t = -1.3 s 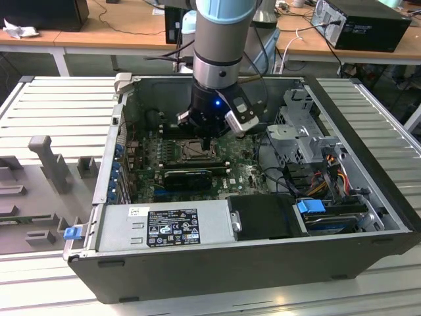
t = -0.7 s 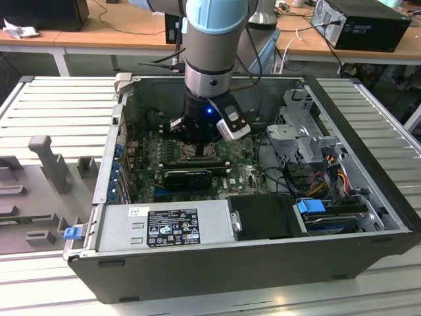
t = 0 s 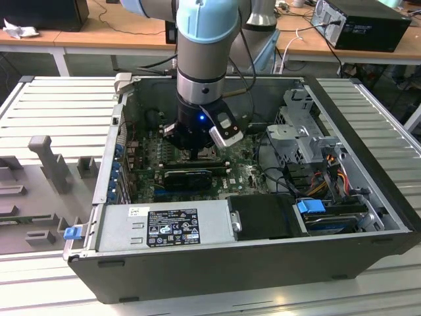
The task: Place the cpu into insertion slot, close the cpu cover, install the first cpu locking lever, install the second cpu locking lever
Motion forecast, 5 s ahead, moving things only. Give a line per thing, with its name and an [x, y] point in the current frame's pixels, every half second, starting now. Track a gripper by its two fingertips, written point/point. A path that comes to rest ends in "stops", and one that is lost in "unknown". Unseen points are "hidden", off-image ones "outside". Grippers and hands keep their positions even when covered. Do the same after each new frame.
gripper: [193, 160]/[193, 160] [190, 159]/[190, 159] [185, 162]/[185, 162] [184, 163]/[184, 163] [181, 164]/[181, 164] [181, 163]/[181, 163] [181, 163]/[181, 163] [181, 160]/[181, 160] stops

